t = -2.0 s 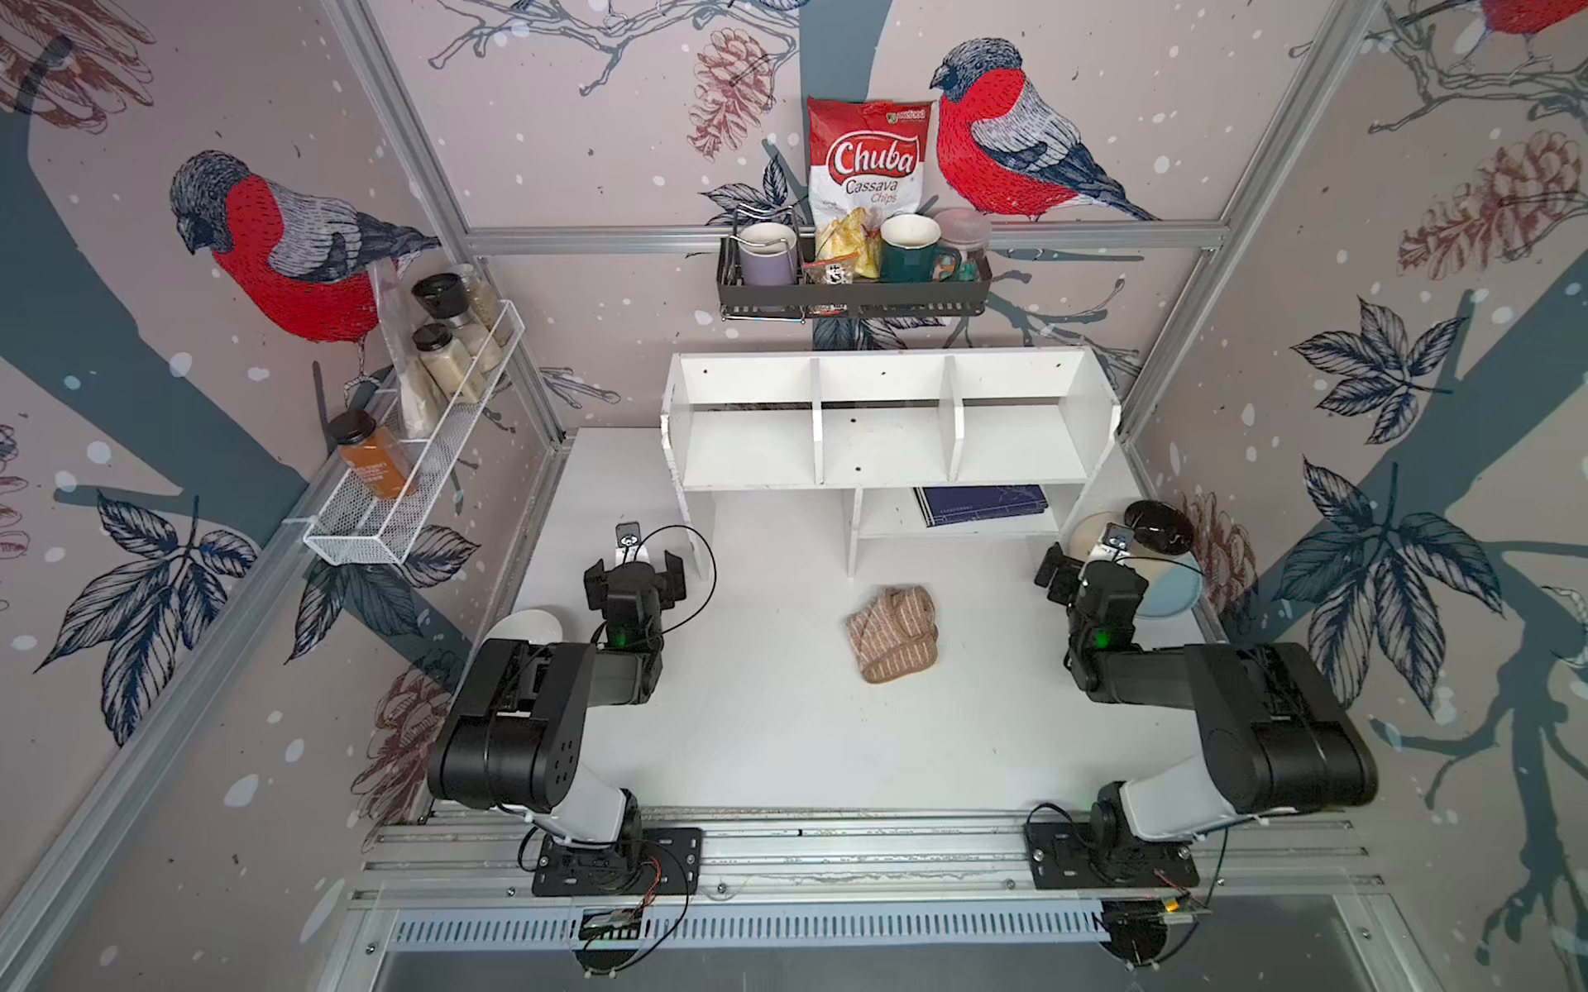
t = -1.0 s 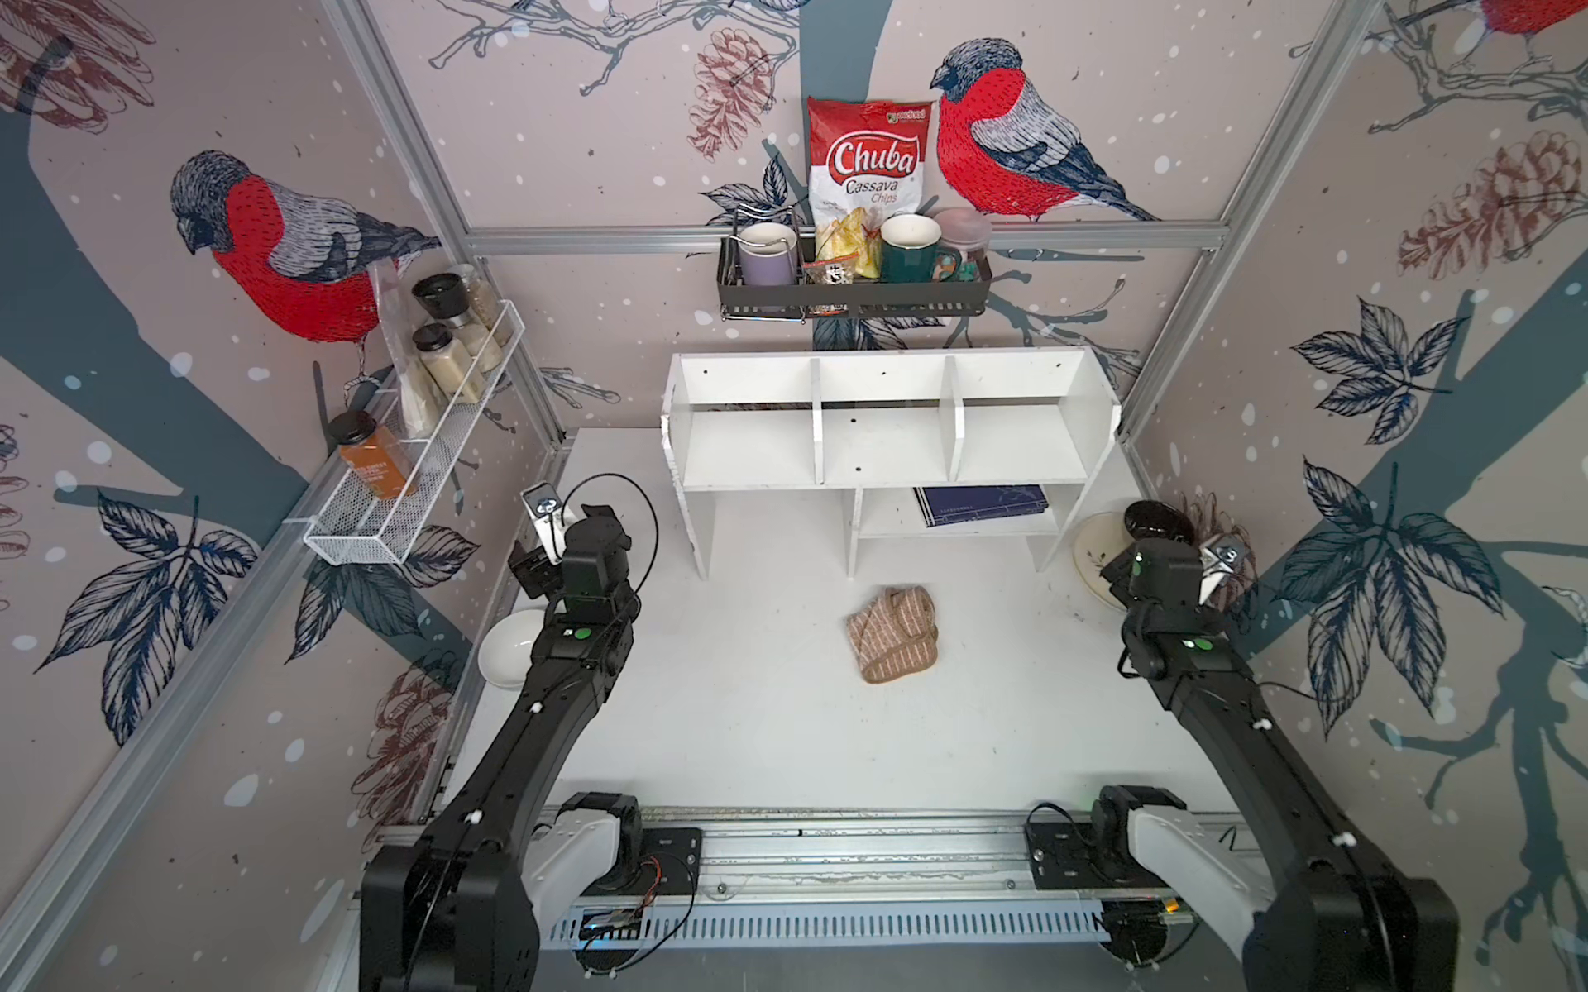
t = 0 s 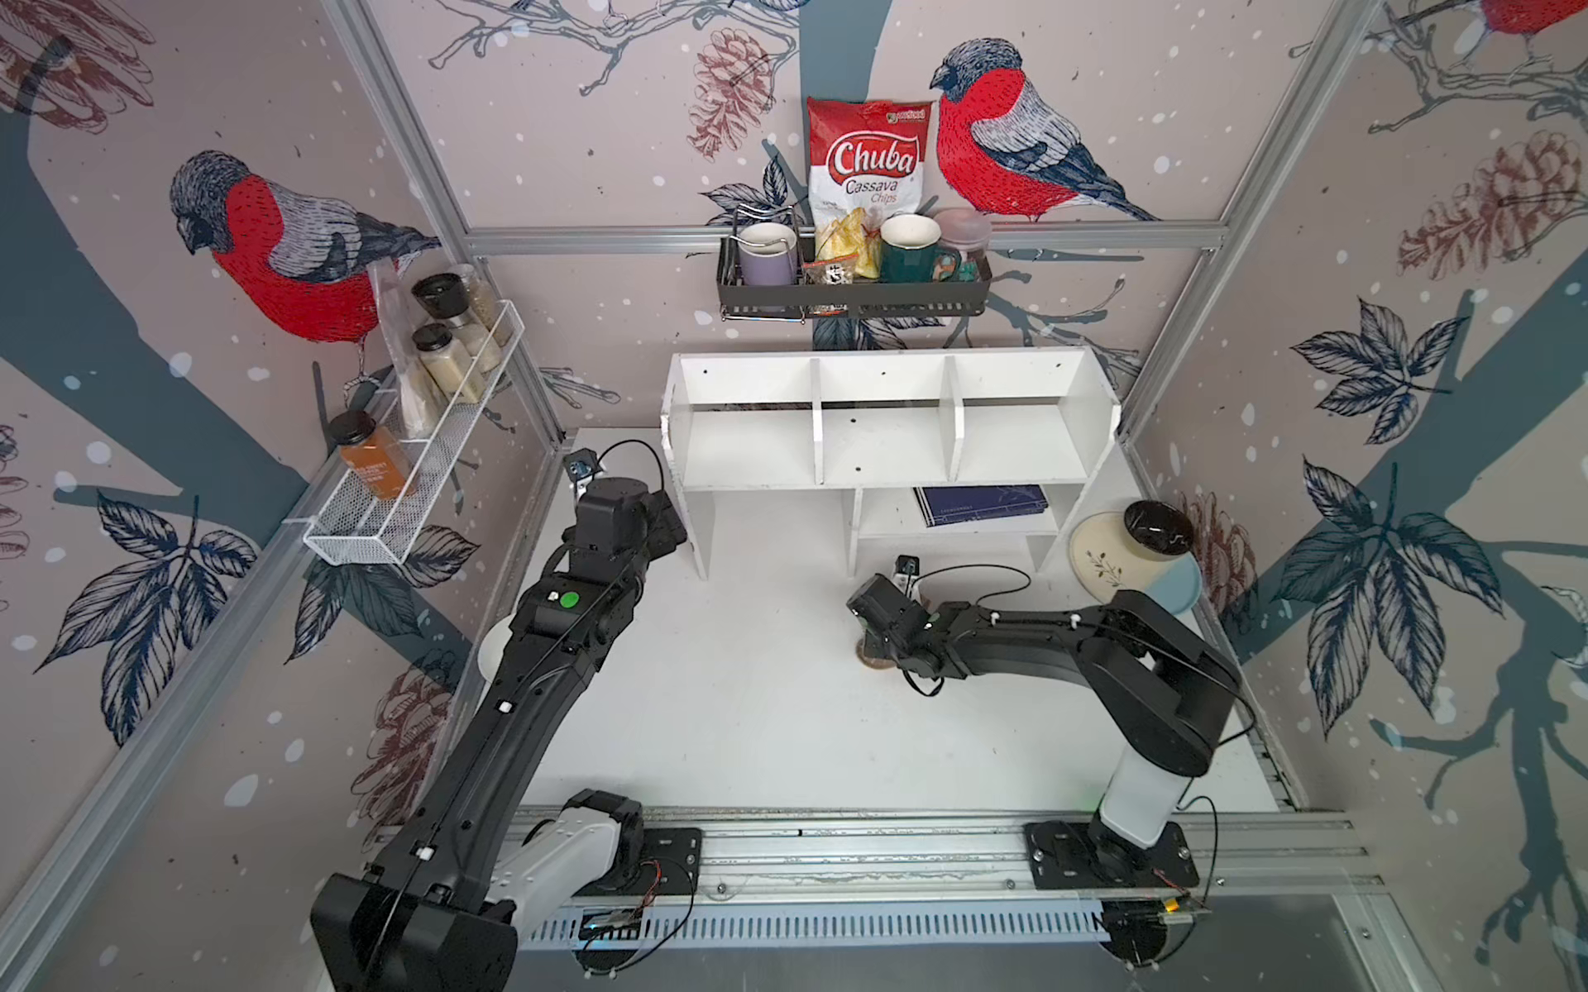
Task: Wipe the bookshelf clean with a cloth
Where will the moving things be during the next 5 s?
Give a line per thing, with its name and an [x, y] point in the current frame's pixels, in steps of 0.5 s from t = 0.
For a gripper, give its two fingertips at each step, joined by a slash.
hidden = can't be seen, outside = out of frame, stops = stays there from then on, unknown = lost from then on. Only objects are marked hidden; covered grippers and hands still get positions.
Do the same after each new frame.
brown striped cloth: [886, 640] [873, 528] [858, 573] [861, 526] [886, 523] [1028, 521] [907, 523] [1060, 511] [1027, 521] [1050, 513] [1069, 565]
robot's left gripper: [602, 523]/[660, 499] [635, 455]/[681, 442] [666, 456]/[686, 452] stops
robot's right gripper: [886, 630]/[889, 630] [877, 532]/[883, 532] [860, 563]/[865, 563] [861, 521]/[867, 520] [892, 513]/[897, 514] [1049, 517]/[1054, 519] [906, 517]/[911, 517] [1062, 508]/[1068, 511] [1031, 515]/[1037, 517] [1051, 509]/[1057, 511] [1072, 565]/[1077, 568]

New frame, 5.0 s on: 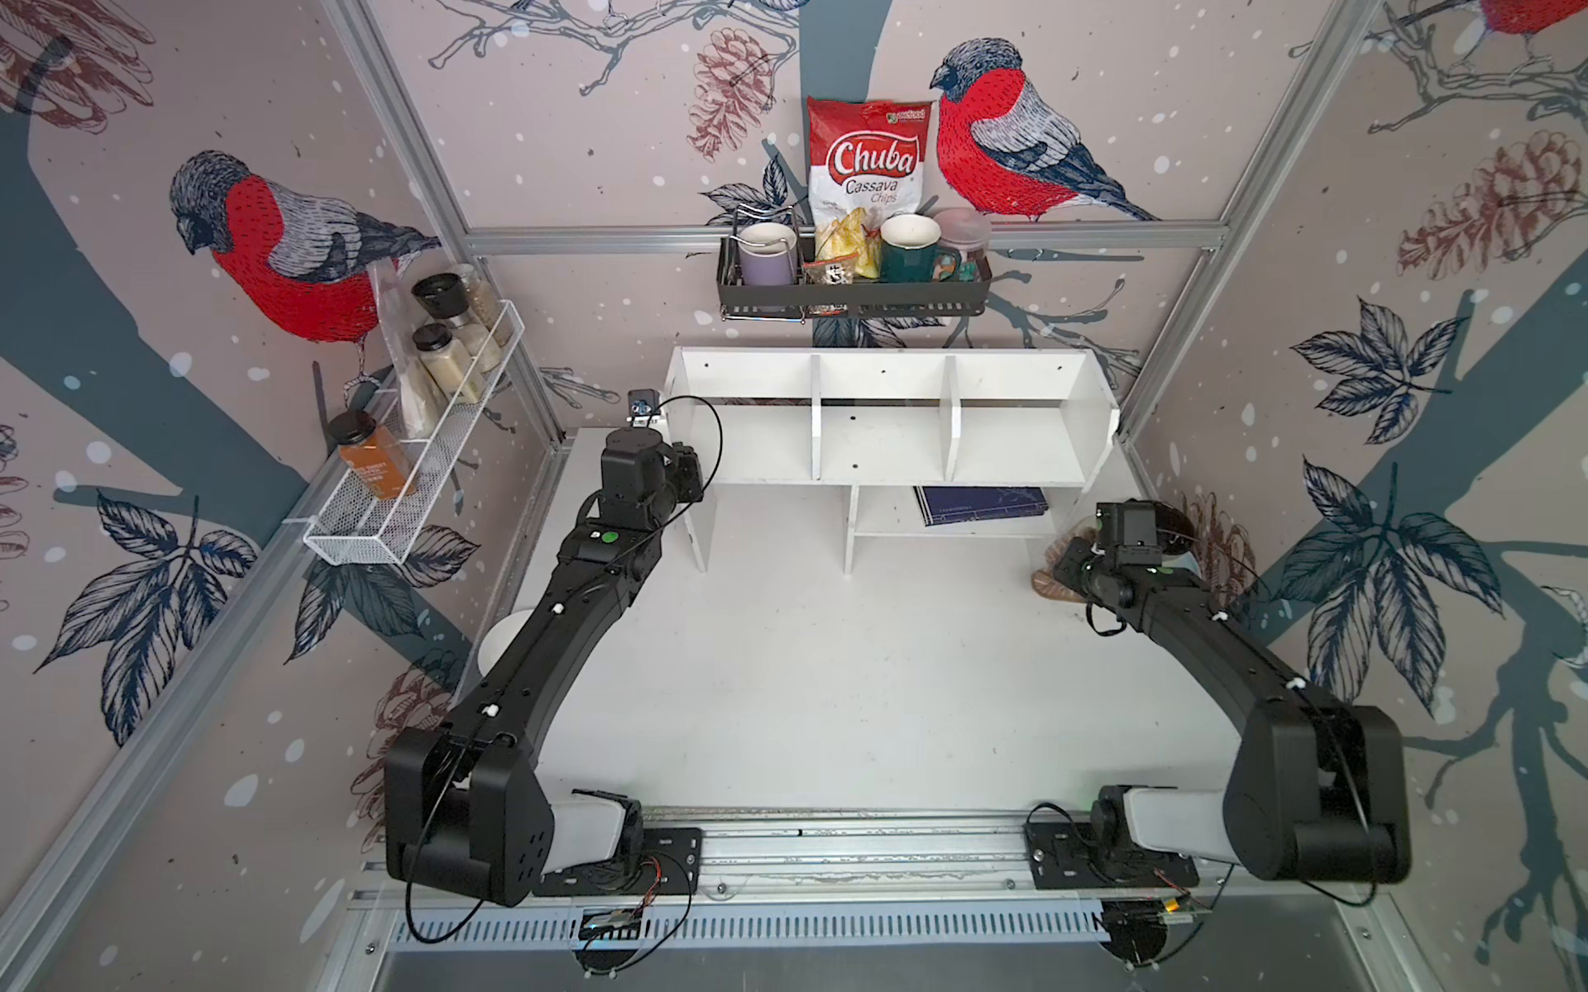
brown striped cloth: [1069, 565] [1079, 523] [1007, 563] [941, 564] [988, 561] [895, 539] [849, 508] [869, 562] [977, 561] [1024, 537] [897, 519]
robot's right gripper: [1072, 565]/[1077, 568] [1086, 520]/[1091, 523] [1007, 557]/[1012, 559] [922, 555]/[927, 555] [1028, 554]/[1033, 556] [883, 543]/[889, 542] [848, 504]/[854, 503] [857, 563]/[862, 563] [970, 552]/[975, 553] [1077, 513]/[1082, 516] [904, 512]/[909, 512]

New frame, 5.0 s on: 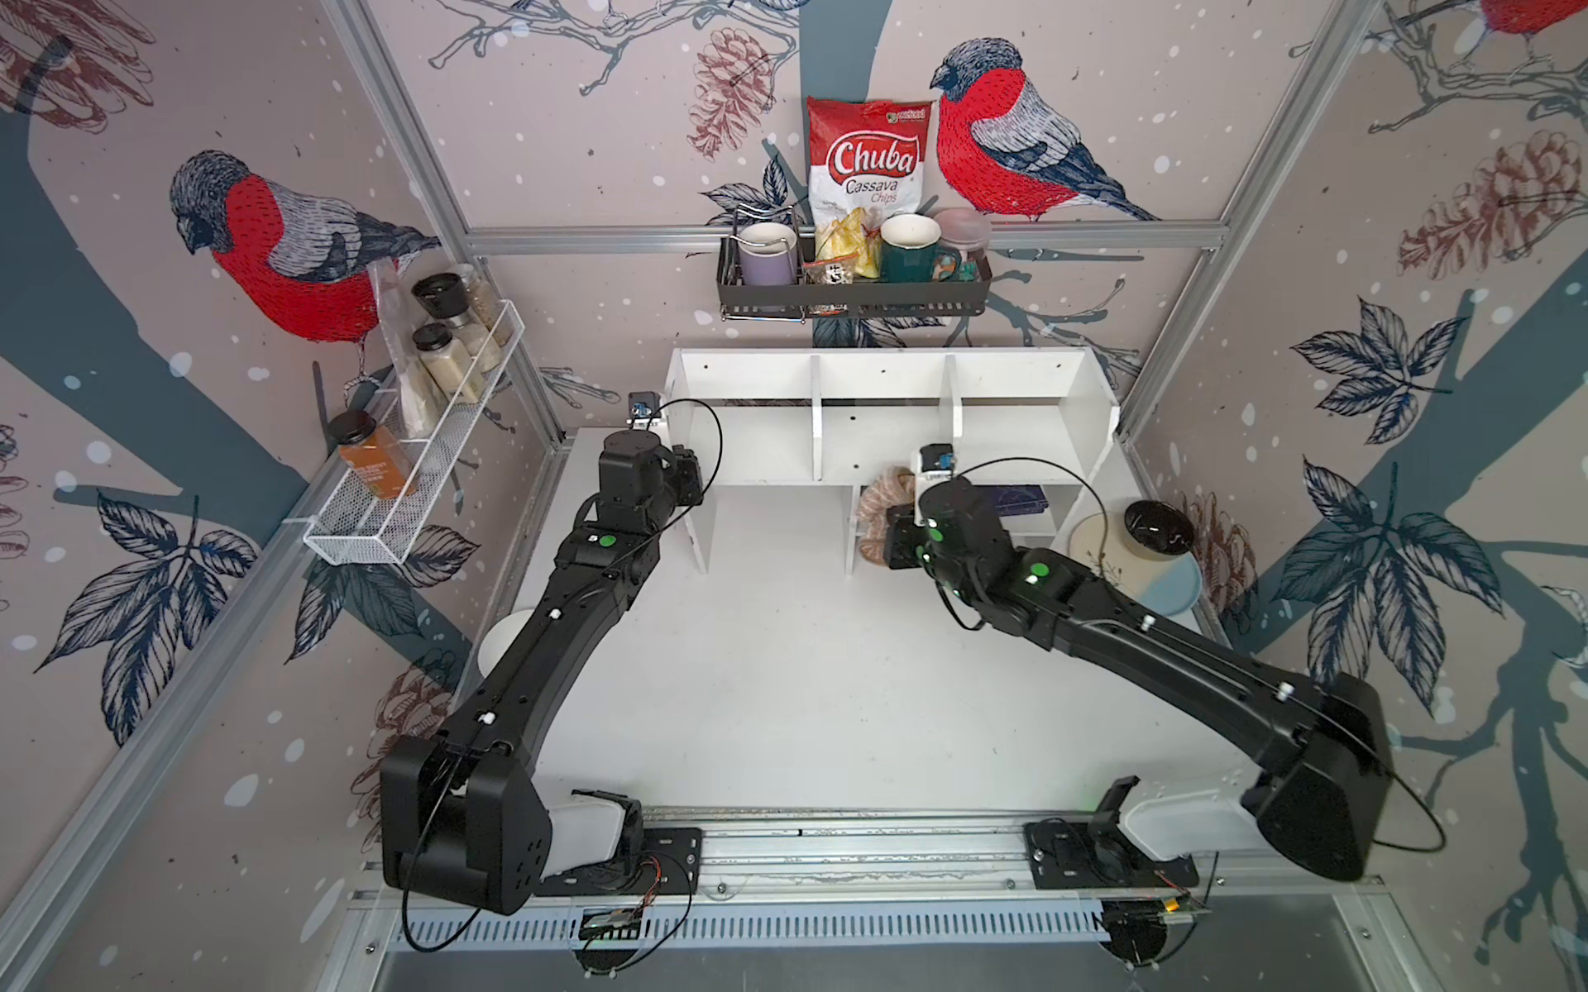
brown striped cloth: [888, 518] [787, 518] [826, 511] [720, 526] [702, 573] [704, 531] [706, 570] [765, 524] [850, 535] [877, 565] [1007, 558]
robot's right gripper: [890, 511]/[895, 511] [785, 508]/[791, 507] [823, 505]/[828, 505] [717, 518]/[722, 517] [698, 568]/[703, 567] [699, 514]/[704, 513] [701, 566]/[706, 565] [767, 510]/[772, 510] [851, 534]/[856, 534] [875, 556]/[880, 556] [1020, 560]/[1024, 562]

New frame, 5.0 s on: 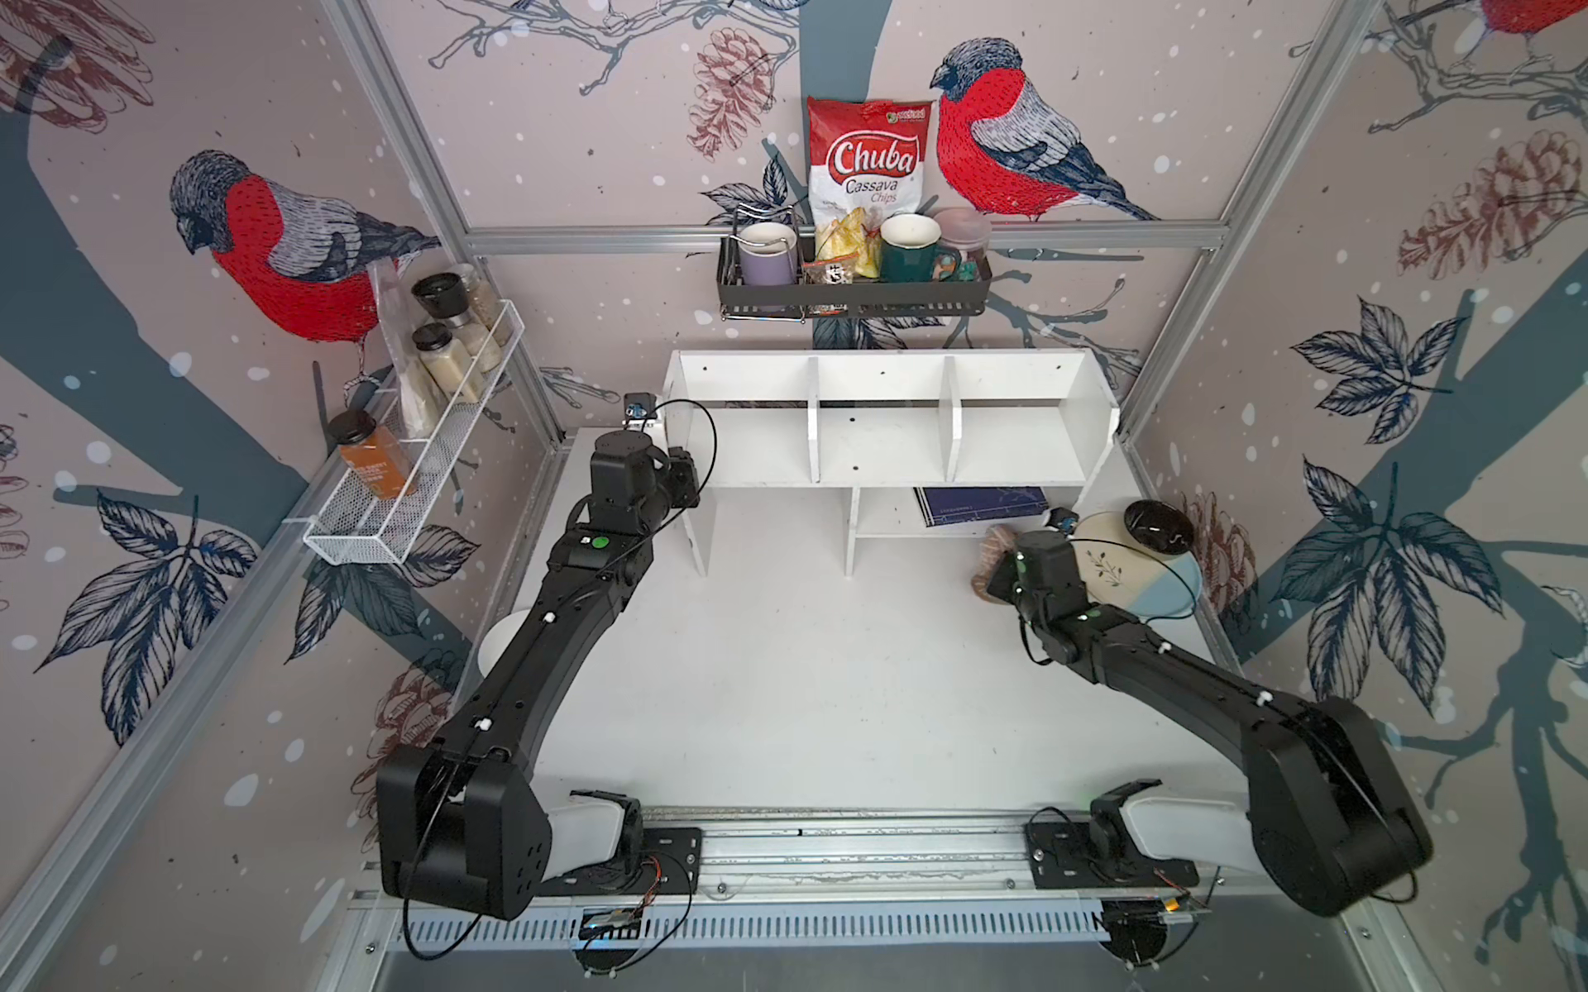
brown striped cloth: [1002, 563] [1079, 489] [1025, 451] [1022, 451] [1023, 444] [1016, 442] [985, 424] [1022, 436] [1002, 444] [1016, 422] [1002, 418]
robot's right gripper: [1008, 561]/[1013, 563] [1081, 488]/[1086, 490] [1013, 439]/[1061, 456] [1026, 456]/[1082, 474] [1019, 450]/[1022, 451] [1038, 456]/[1042, 458] [984, 421]/[988, 421] [1042, 440]/[1046, 441] [1014, 458]/[1018, 459] [1025, 409]/[1029, 410] [1007, 445]/[1010, 446]

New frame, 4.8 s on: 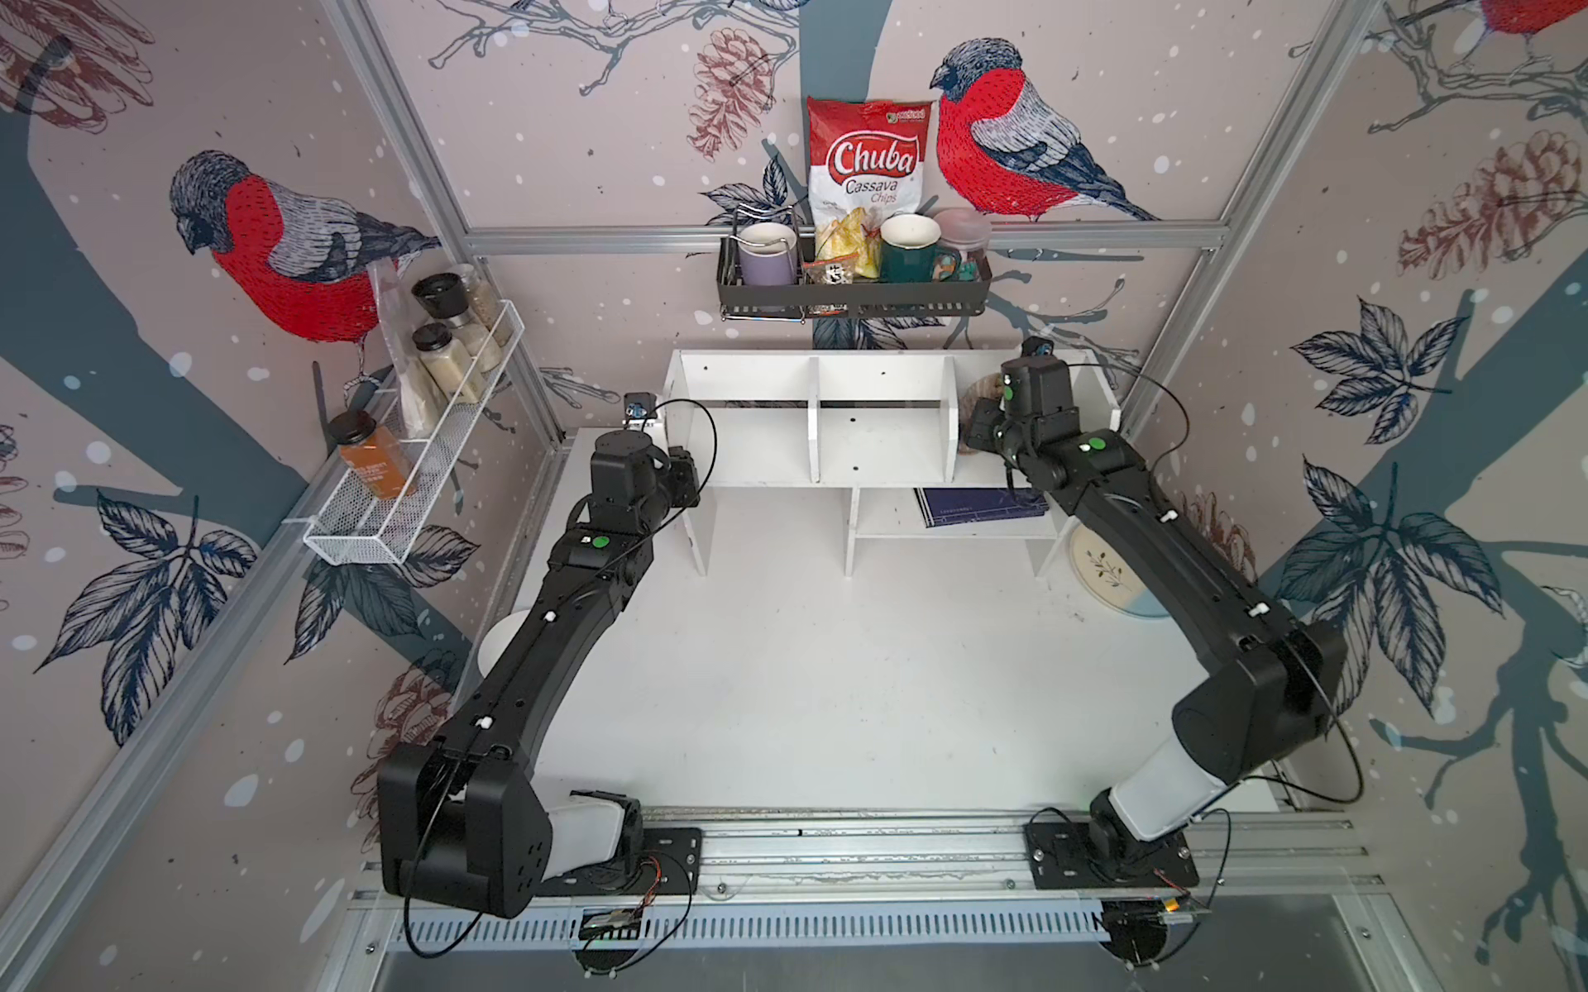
brown striped cloth: [992, 419] [1020, 415] [1009, 403] [1029, 437] [1010, 425] [1013, 421] [1045, 387] [940, 422] [882, 449] [862, 429] [847, 441]
robot's right gripper: [988, 413]/[992, 414] [1046, 444]/[1049, 445] [1000, 390]/[1004, 391] [1040, 452]/[1043, 453] [1035, 381]/[1039, 382] [1021, 439]/[1025, 440] [1071, 378]/[1075, 380] [927, 360]/[932, 360] [892, 458]/[896, 458] [897, 408]/[900, 408] [845, 435]/[849, 435]

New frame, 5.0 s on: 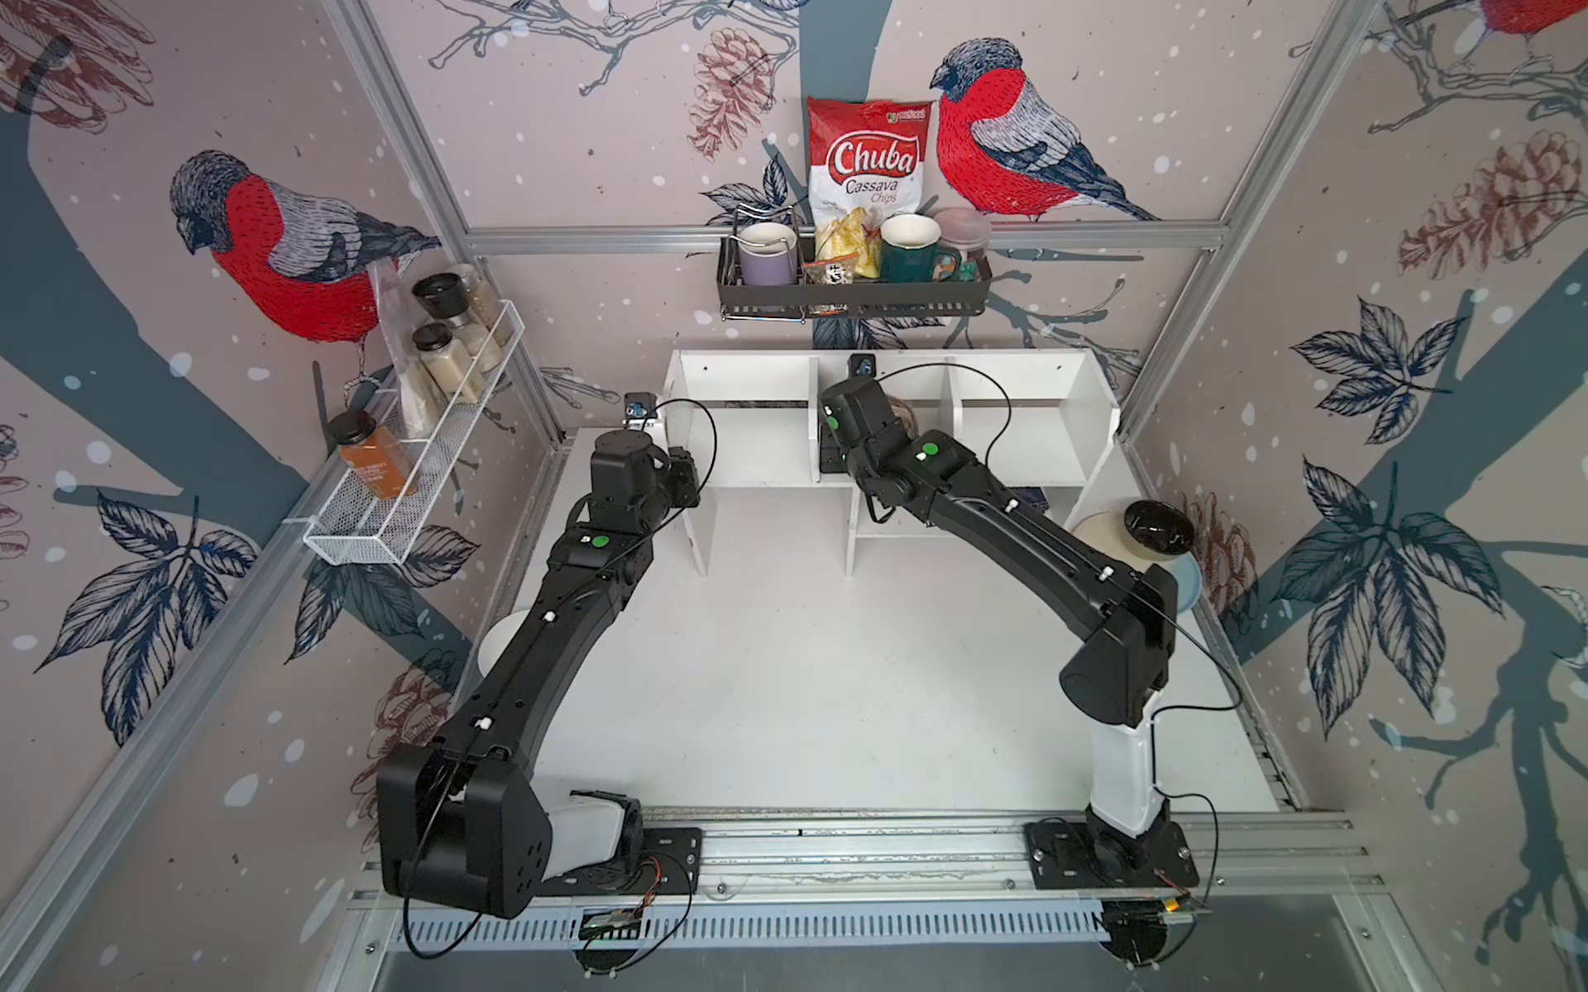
brown striped cloth: [844, 441] [891, 436] [876, 450] [863, 456] [859, 454] [871, 441] [888, 431] [890, 455] [897, 476] [874, 501] [851, 516]
robot's left gripper: [674, 451]/[682, 451] [675, 452]/[682, 451] [675, 452]/[682, 451] [675, 451]/[682, 451] [675, 451]/[682, 451] [675, 451]/[682, 451] [675, 451]/[682, 451] [675, 451]/[682, 451] [656, 450]/[685, 445] [703, 434]/[743, 435] [831, 480]/[847, 496]
robot's right gripper: [843, 429]/[847, 429] [917, 431]/[920, 431] [860, 403]/[863, 404] [884, 451]/[918, 454] [862, 441]/[889, 443] [902, 448]/[907, 449] [899, 389]/[904, 390] [896, 457]/[901, 457] [908, 470]/[913, 470] [874, 507]/[877, 506] [850, 520]/[852, 518]

